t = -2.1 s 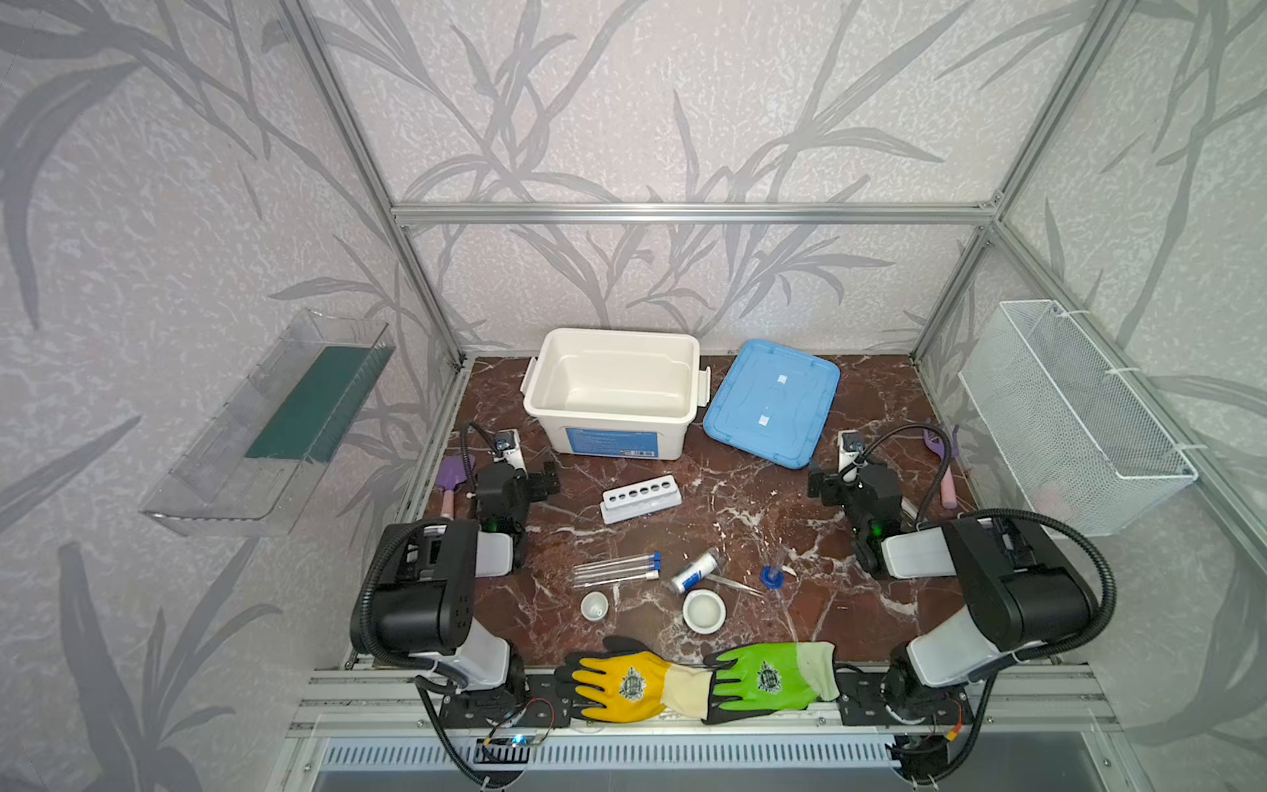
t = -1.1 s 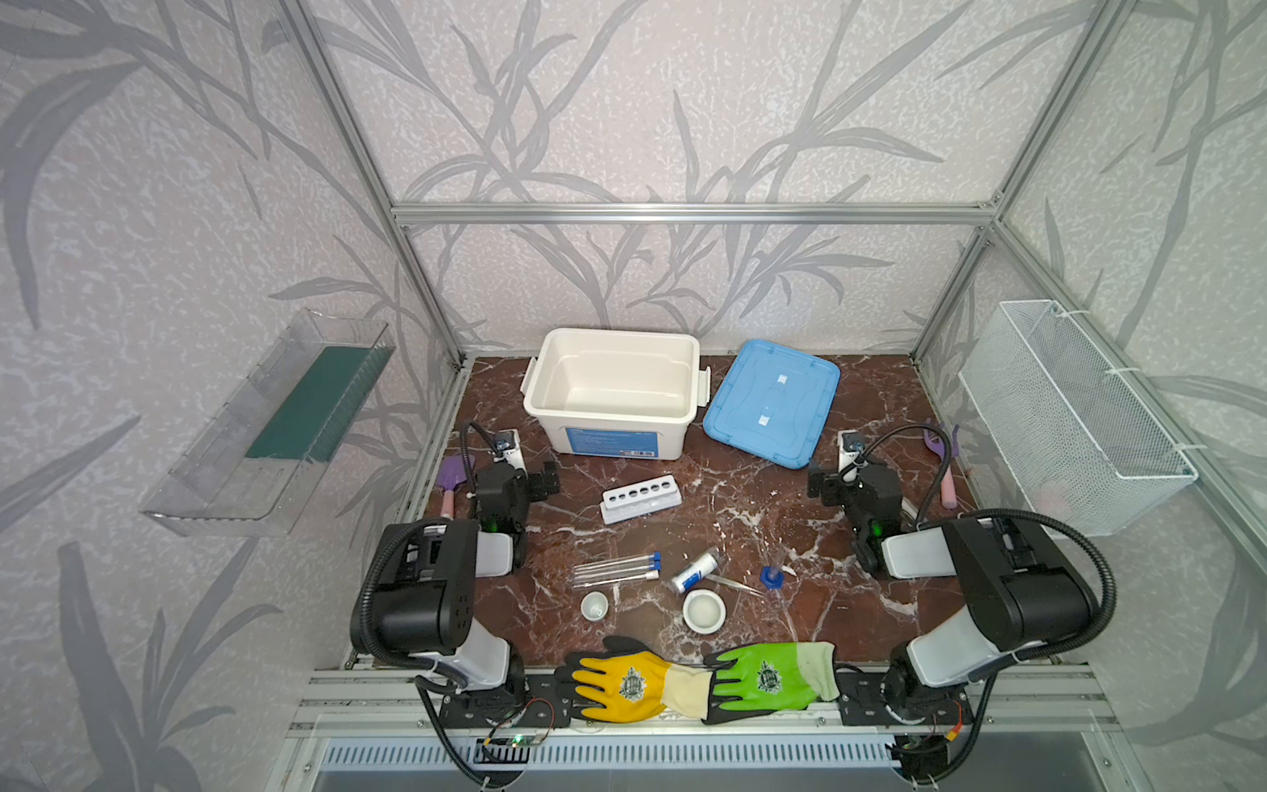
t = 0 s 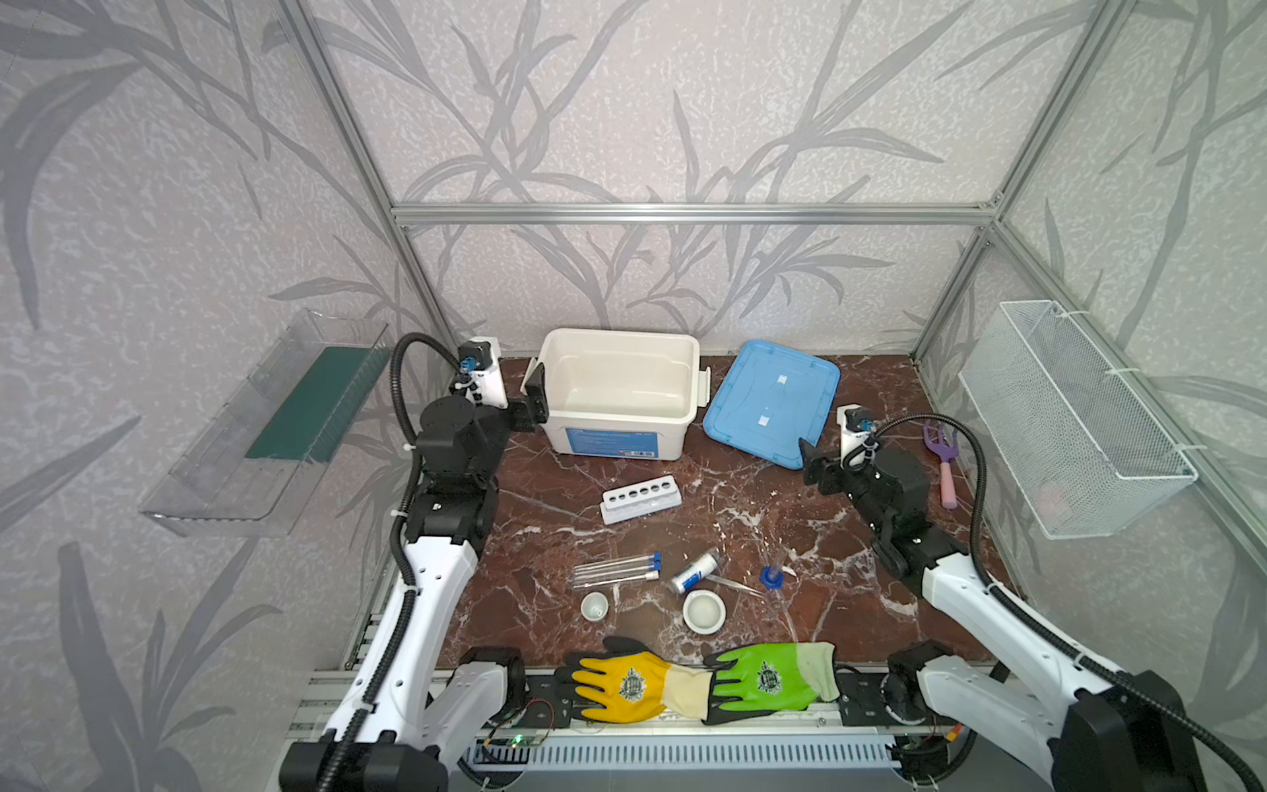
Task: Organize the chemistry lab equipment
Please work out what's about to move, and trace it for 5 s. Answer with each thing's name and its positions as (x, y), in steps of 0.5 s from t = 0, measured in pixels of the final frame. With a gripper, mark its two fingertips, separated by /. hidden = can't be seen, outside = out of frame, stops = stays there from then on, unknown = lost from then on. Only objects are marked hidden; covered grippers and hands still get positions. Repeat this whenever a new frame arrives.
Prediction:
blue-capped test tube: (616, 564) (616, 564) (616, 564) (616, 564) (616, 564) (616, 564) (616, 562) (618, 559) (621, 550) (631, 530) (648, 502)
robot's left gripper: (491, 364)/(539, 366) (587, 449)/(610, 465) (612, 510)/(625, 529) (620, 534)/(627, 554) (621, 537)/(628, 557) (620, 545)/(625, 564) (615, 548)/(621, 567) (616, 552)/(620, 564) (619, 553)/(621, 561) (629, 529)/(632, 535) (656, 497)/(661, 504)
robot's right gripper: (800, 441)/(844, 432) (780, 456)/(819, 444) (778, 463)/(813, 453) (776, 470)/(809, 461) (773, 474)/(805, 465) (771, 475)/(802, 465) (771, 474)/(801, 464) (771, 475)/(801, 465) (774, 475)/(804, 467) (775, 472)/(805, 464) (738, 476)/(763, 460)

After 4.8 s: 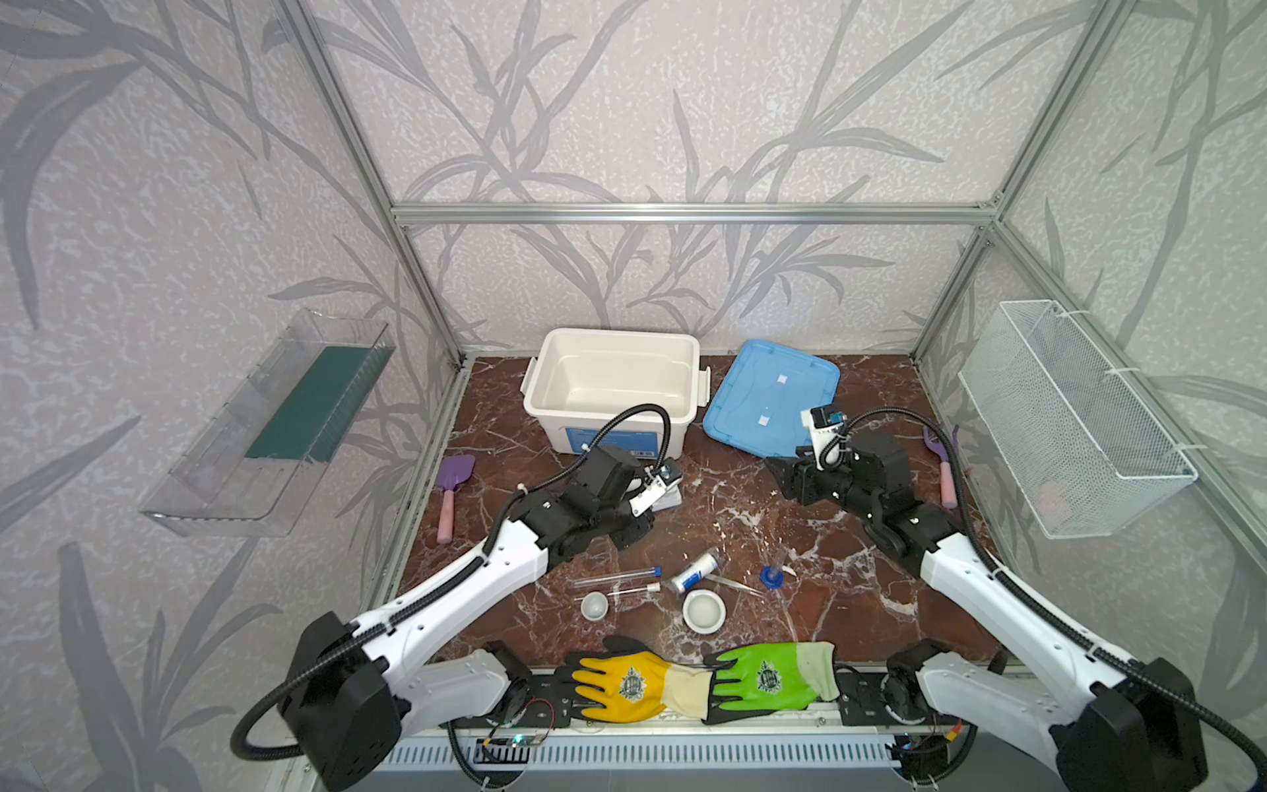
blue-capped test tube: (641, 511) (655, 492) (663, 489) (663, 489) (663, 488) (662, 480) (655, 476) (636, 477) stops
robot's left gripper: (645, 503)/(650, 510) (663, 485)/(669, 492) (669, 490)/(674, 498) (669, 491)/(674, 499) (665, 487)/(678, 504) (629, 461)/(663, 489) (547, 469)/(594, 478) (533, 490)/(580, 495) stops
robot's right gripper: (766, 461)/(794, 452) (709, 493)/(729, 471) (681, 478)/(692, 462) (668, 479)/(674, 468) (668, 476)/(671, 471) (669, 463)/(673, 458) (649, 454)/(654, 448) (627, 457)/(631, 451) stops

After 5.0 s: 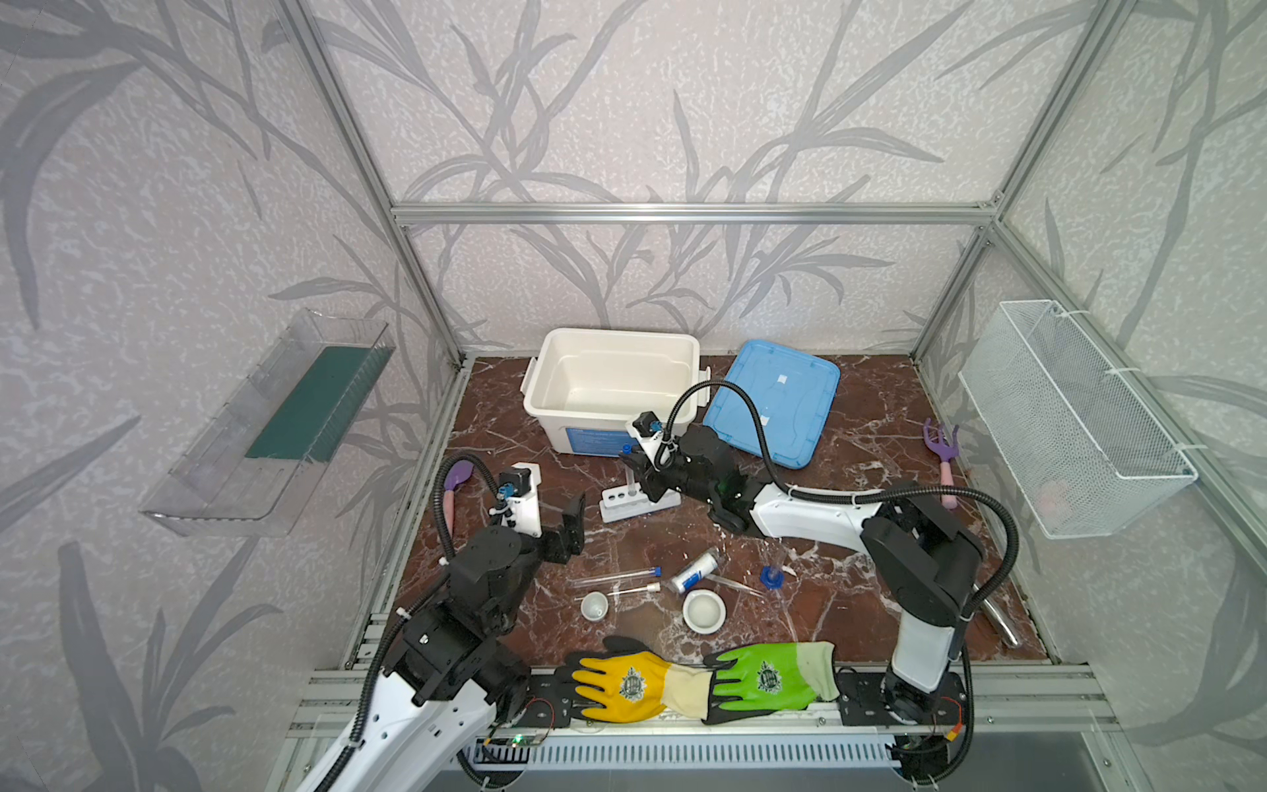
robot's left gripper: (537, 489)/(583, 494) (540, 487)/(587, 493) (548, 489)/(594, 496) (552, 490)/(598, 498) (570, 491)/(613, 508) (594, 517)/(626, 548) (604, 537)/(628, 573) (603, 553)/(617, 582) (609, 558)/(619, 585) stops
robot's right gripper: (620, 456)/(625, 451) (618, 467)/(623, 461) (620, 468)/(624, 463) (619, 475)/(629, 462) (628, 462)/(643, 445) (687, 462)/(702, 445) (733, 484)/(743, 474) (748, 489)/(757, 482) stops

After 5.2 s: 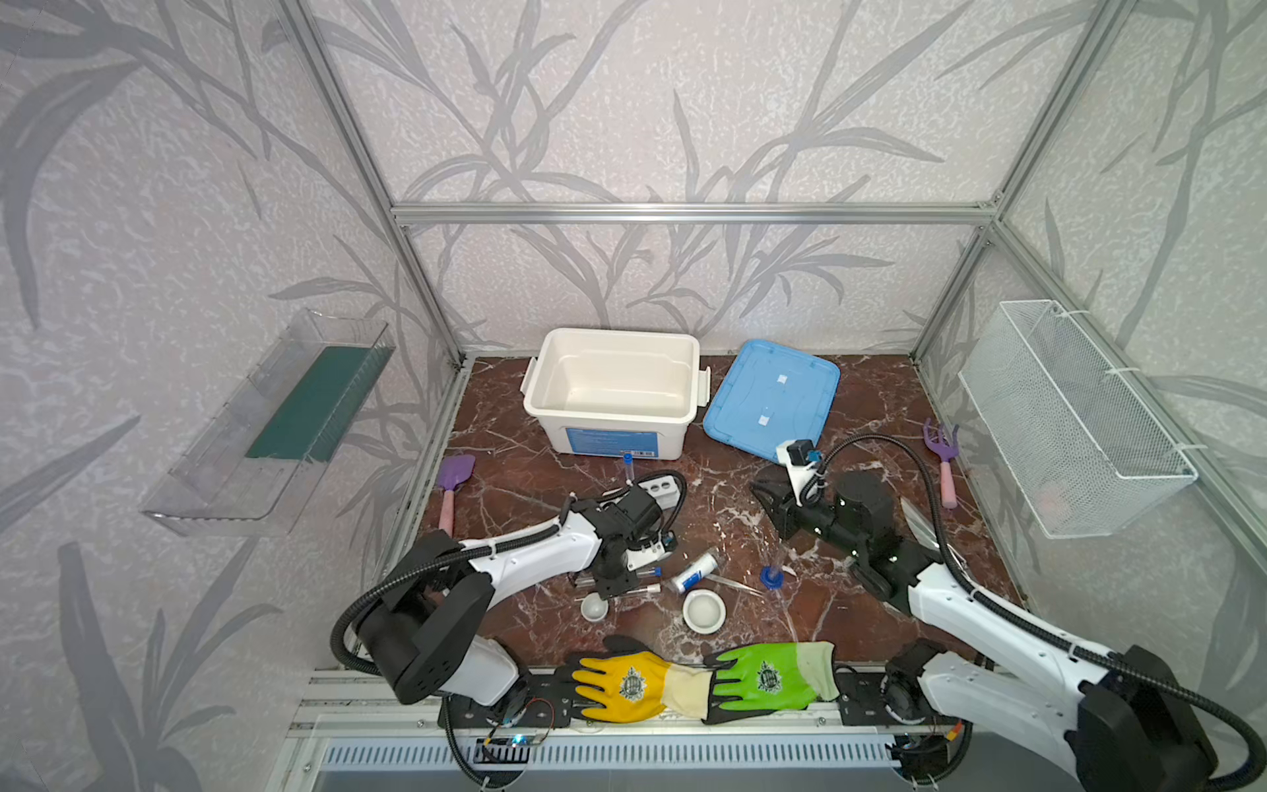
blue-capped test tube: (618, 576) (618, 576) (618, 574) (620, 566) (639, 531) (653, 512) (662, 504) stops
robot's left gripper: (613, 567)/(619, 587) (616, 568)/(620, 582) (618, 572)/(620, 581) (624, 563)/(626, 571) (640, 527)/(645, 534) (661, 506)/(667, 514) stops
robot's right gripper: (750, 485)/(758, 480) (753, 484)/(761, 479) (754, 481)/(761, 477) (755, 483)/(763, 479) (755, 475)/(762, 471) (728, 481)/(733, 474) (686, 501)/(690, 493) (672, 499)/(677, 491) (666, 494)/(670, 487) stops

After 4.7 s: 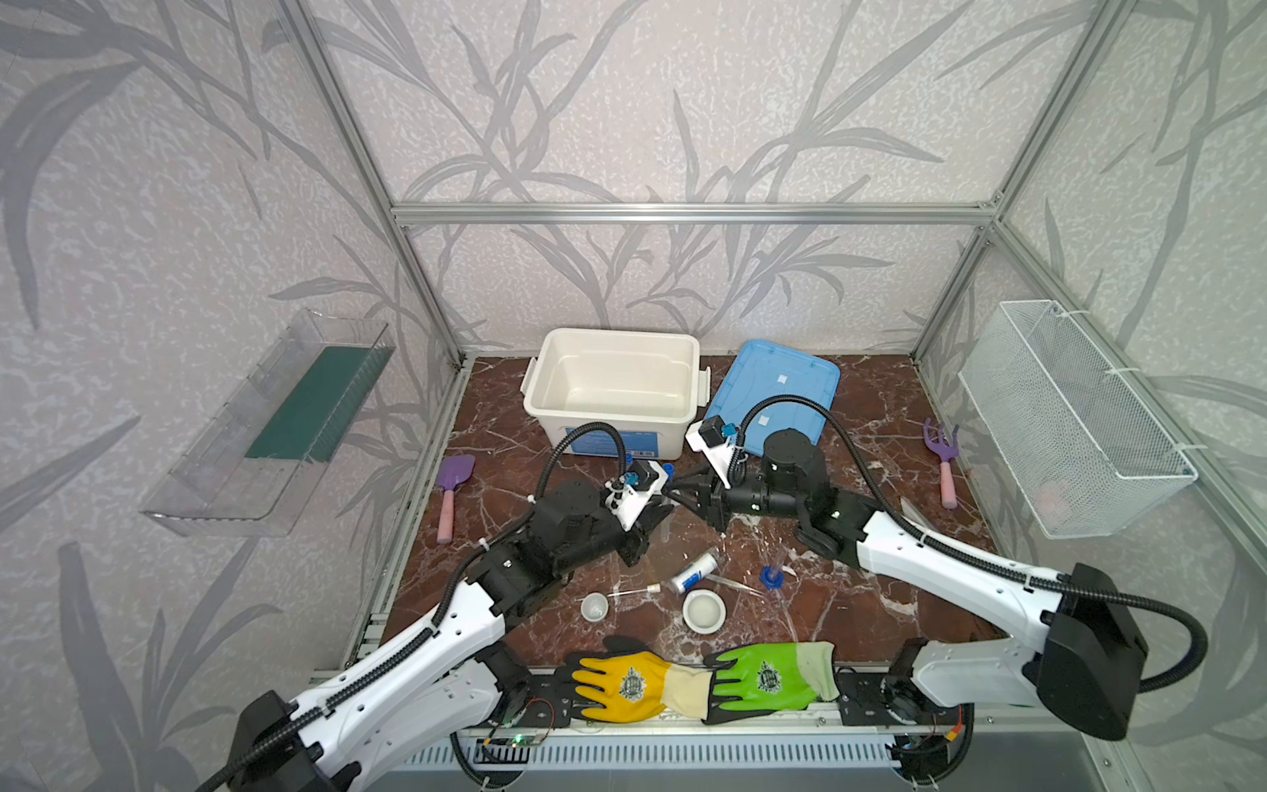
blue-capped test tube: (657, 497) (655, 497) (657, 481) (653, 467) (645, 464) (643, 470) (644, 474) stops
robot's left gripper: (666, 501)/(673, 509) (659, 492)/(682, 521) (628, 481)/(658, 510) (542, 470)/(588, 480) (528, 476)/(575, 482) (526, 476)/(573, 480) (528, 476)/(575, 480) (528, 475)/(574, 480) (530, 475)/(576, 481) stops
robot's right gripper: (661, 490)/(664, 484) (656, 492)/(659, 486) (661, 466)/(665, 459) (645, 452)/(650, 446) (640, 442)/(645, 437) (637, 449)/(642, 444) (639, 453)/(644, 448) (639, 457)/(644, 453) stops

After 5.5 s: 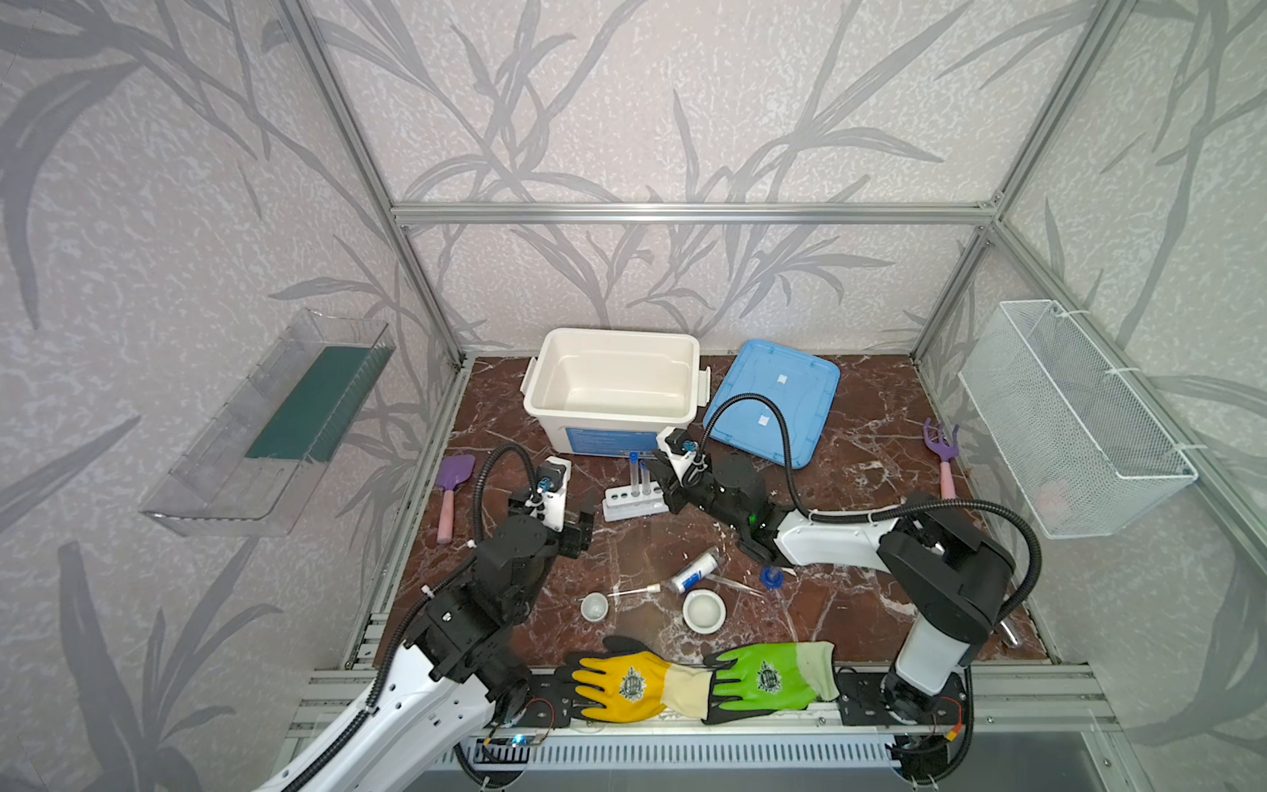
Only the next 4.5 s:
white-capped test tube: (620, 590) (620, 590) (620, 590) (620, 590) (620, 590) (620, 590) (620, 590) (620, 588) (628, 552) (644, 510)
robot's left gripper: (549, 479)/(593, 491) (592, 507)/(623, 534) (615, 545)/(633, 579) (620, 561)/(631, 597) (621, 571)/(627, 598) (620, 583)/(623, 603) (618, 589)/(620, 602) (620, 586)/(621, 592) (620, 554)/(622, 560) (646, 503)/(651, 508)
robot's right gripper: (643, 461)/(652, 452) (677, 437)/(688, 428) (722, 452)/(734, 443) (739, 461)/(750, 453) (745, 461)/(757, 454) (750, 458)/(761, 452) stops

